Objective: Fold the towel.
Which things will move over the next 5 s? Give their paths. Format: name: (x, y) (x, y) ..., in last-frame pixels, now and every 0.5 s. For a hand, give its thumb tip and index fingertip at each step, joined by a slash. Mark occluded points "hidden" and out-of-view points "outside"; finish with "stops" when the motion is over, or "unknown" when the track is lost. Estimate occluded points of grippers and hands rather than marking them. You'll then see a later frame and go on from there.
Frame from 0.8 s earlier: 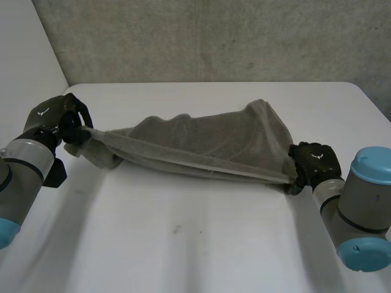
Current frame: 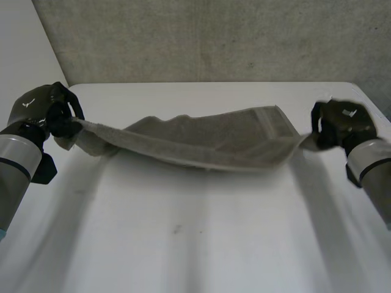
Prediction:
gray towel: (193, 140) (203, 159) (210, 176) (208, 182) (200, 179) (200, 179) (289, 183) (269, 184) (238, 185) stops
left black robot hand: (79, 128)/(82, 121) (69, 166)/(74, 158) (71, 185)/(76, 177) (93, 171)/(97, 154) (103, 170)/(102, 128) (100, 177)/(96, 121) (101, 177)/(97, 119) (102, 178)/(99, 120) (104, 180)/(102, 121) (157, 180)/(167, 115) (205, 183)/(217, 129)
right black robot hand: (316, 144)/(314, 134) (360, 144)/(355, 132) (368, 146)/(361, 133) (314, 147)/(304, 126) (306, 151)/(293, 108) (327, 184)/(311, 152) outside outside (238, 176)/(215, 134) (301, 218)/(281, 166) (299, 220)/(280, 167)

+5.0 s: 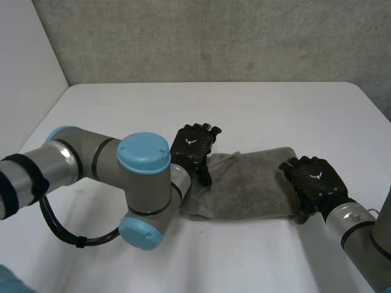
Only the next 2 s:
gray towel: (236, 186) (236, 183) (235, 181) (221, 186) (213, 188)
left black robot hand: (208, 184)/(220, 131) (182, 184)/(180, 127) (153, 187)/(154, 126) (146, 169)/(145, 106) (142, 158)/(140, 93)
right black robot hand: (299, 220)/(280, 167) (305, 208)/(289, 173) (310, 198)/(294, 165) (256, 188)/(235, 139) (224, 183)/(200, 124)

